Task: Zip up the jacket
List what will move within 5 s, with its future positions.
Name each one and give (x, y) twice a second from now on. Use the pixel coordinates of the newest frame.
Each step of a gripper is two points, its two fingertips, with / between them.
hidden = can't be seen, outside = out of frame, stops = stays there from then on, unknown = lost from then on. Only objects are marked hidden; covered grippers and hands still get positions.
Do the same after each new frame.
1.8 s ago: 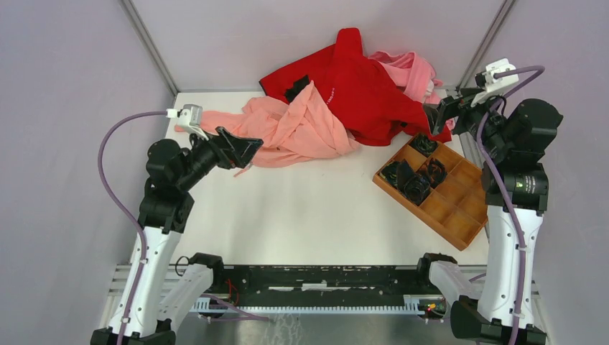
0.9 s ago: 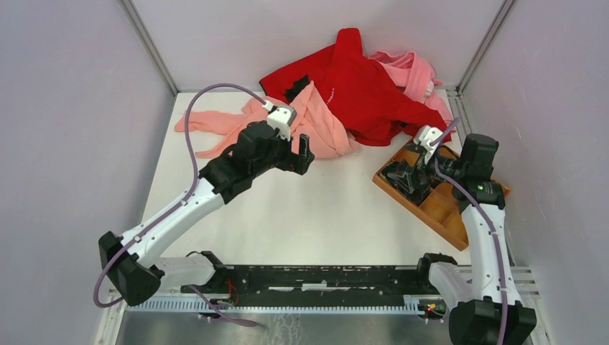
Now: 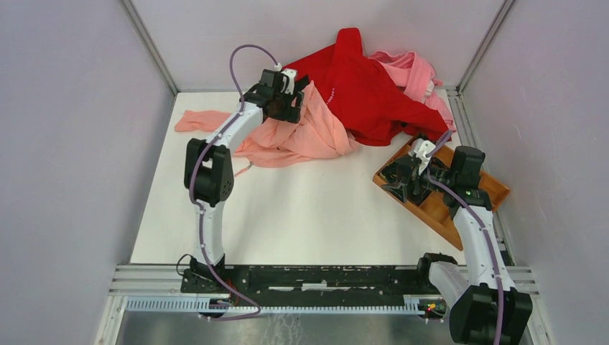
salmon pink jacket: (285, 132) (285, 131) (285, 127) (285, 130) (283, 137) (282, 142) (292, 137) (324, 120) (320, 147) (312, 156) (304, 164)
robot's left gripper: (280, 115)/(299, 119) (290, 118)/(290, 118) (285, 88)/(285, 88) (285, 89)/(285, 89) (278, 88)/(278, 88) (274, 98)/(274, 98) (259, 114)/(259, 114) (245, 115)/(245, 115) (242, 126)/(242, 126) (235, 135)/(235, 135) (228, 138)/(228, 138)
robot's right gripper: (382, 184)/(394, 161) (381, 186)/(393, 162) (379, 198)/(386, 169) (371, 184)/(376, 153) (350, 163)/(361, 139) (329, 135)/(341, 117) (341, 98)/(341, 98) (370, 28)/(370, 28) (354, 55)/(354, 55) (329, 81)/(329, 80) (330, 89)/(332, 87)

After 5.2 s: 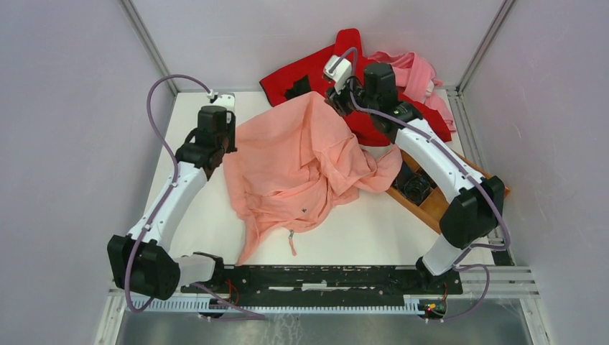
robot's left gripper: (224, 139)/(229, 139) (235, 140)/(257, 142) (314, 179)/(327, 185) (343, 174)/(359, 188) (350, 178)/(350, 178) (327, 169)/(327, 169) (310, 150)/(310, 150) (313, 119)/(313, 119) (316, 113)/(316, 113) (295, 104)/(301, 104) (276, 106)/(291, 116)
robot's right gripper: (326, 100)/(332, 92) (352, 155)/(361, 137) (371, 167)/(383, 154) (382, 162)/(396, 153) (382, 164)/(395, 155) (377, 167)/(386, 158) (347, 171)/(352, 141) (334, 185)/(333, 159) (324, 177)/(325, 170) (337, 155)/(337, 155) (355, 131)/(355, 131)

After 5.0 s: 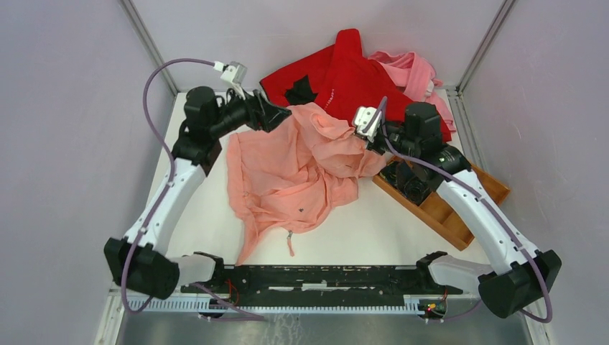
salmon pink jacket: (298, 169) (298, 169) (299, 171) (299, 173) (300, 164) (301, 153) (301, 148) (302, 135) (318, 84) (278, 89) (284, 133)
robot's left gripper: (275, 105)/(291, 112) (311, 109)/(317, 140) (349, 112)/(346, 139) (354, 124)/(354, 124) (355, 71)/(355, 71) (350, 53)/(350, 53) (339, 44)/(339, 44) (324, 33)/(324, 33) outside outside (220, 13)/(220, 13)
robot's right gripper: (355, 131)/(355, 131) (362, 126)/(362, 126) (368, 132)/(368, 132) (370, 134)/(370, 134) (357, 146)/(369, 129) (355, 147)/(370, 132) (357, 143)/(370, 128) (361, 103)/(361, 103) outside outside outside

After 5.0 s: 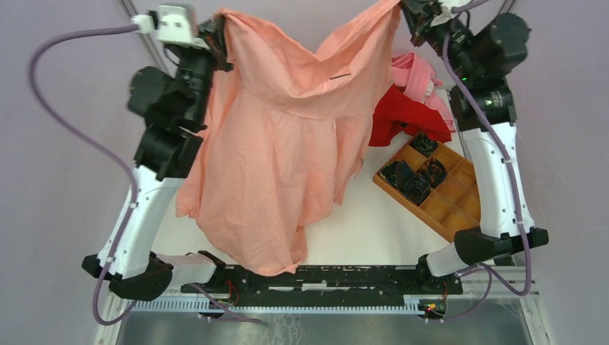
salmon pink jacket: (284, 133) (293, 156) (296, 129) (294, 127) (291, 136) (290, 141) (288, 137) (293, 146) (302, 165) (299, 172) (293, 172)
robot's left gripper: (221, 15)/(221, 15) (246, 78)/(246, 78) (239, 34)/(239, 34) (253, 50)/(253, 50) (242, 56)/(242, 56) (241, 66)/(241, 66) (228, 48)/(228, 48) (279, 66)/(279, 66) (322, 104)/(322, 104) (340, 119)/(355, 124) (277, 116)/(297, 124)
robot's right gripper: outside (369, 50)/(369, 50) (391, 15)/(391, 15) (360, 44)/(360, 44) (347, 54)/(347, 54) (338, 61)/(338, 60) (345, 57)/(345, 57) (371, 78)/(371, 78) (398, 103)/(401, 101) (389, 122)/(398, 114) (359, 148)/(364, 138)

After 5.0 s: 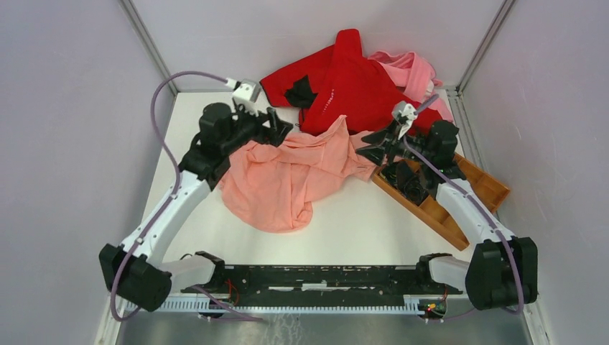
robot's left gripper: (273, 117)/(293, 126) (225, 148)/(240, 140) (219, 152)/(228, 141) (222, 152)/(231, 143) (225, 154)/(233, 146) (230, 149)/(238, 143) (233, 142)/(233, 142) (227, 129)/(227, 129) (232, 135)/(232, 135) (230, 142)/(230, 142) (226, 155)/(226, 155)
robot's right gripper: (356, 149)/(362, 139) (335, 139)/(344, 130) (335, 139)/(345, 131) (337, 148)/(347, 139) (339, 149)/(349, 140) (339, 150)/(349, 140) (338, 147)/(348, 139) (334, 134)/(346, 130) (330, 132)/(341, 131) (334, 115)/(334, 115) (322, 78)/(322, 78)

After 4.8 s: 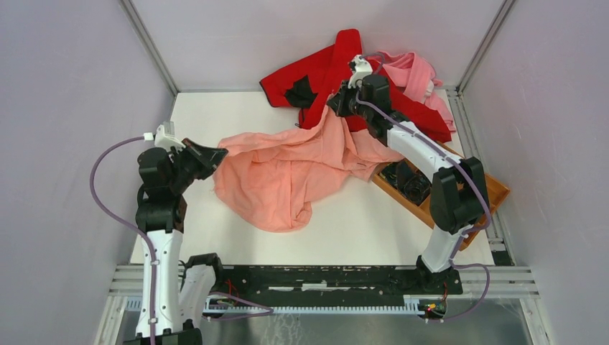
salmon pink jacket: (295, 171) (302, 145) (294, 165) (294, 166) (294, 168) (294, 169) (293, 169) (293, 168) (293, 167) (289, 171) (288, 175)
robot's left gripper: (225, 150)/(225, 150) (228, 173)/(228, 173) (248, 208)/(248, 208) (256, 219)/(257, 217) (246, 220)/(255, 204) (273, 180)/(286, 177) (320, 204)/(333, 220) (307, 210)/(322, 223) (309, 218)/(309, 218) (300, 208)/(300, 208) (289, 205)/(289, 205)
robot's right gripper: (329, 101)/(329, 101) (313, 32)/(313, 32) (296, 79)/(296, 79) (300, 83)/(300, 83) (302, 110)/(315, 101) (350, 137)/(361, 113) (370, 192)/(368, 165) (368, 192)/(366, 167) (368, 189)/(366, 165) (367, 177)/(364, 156) (363, 186)/(361, 172)

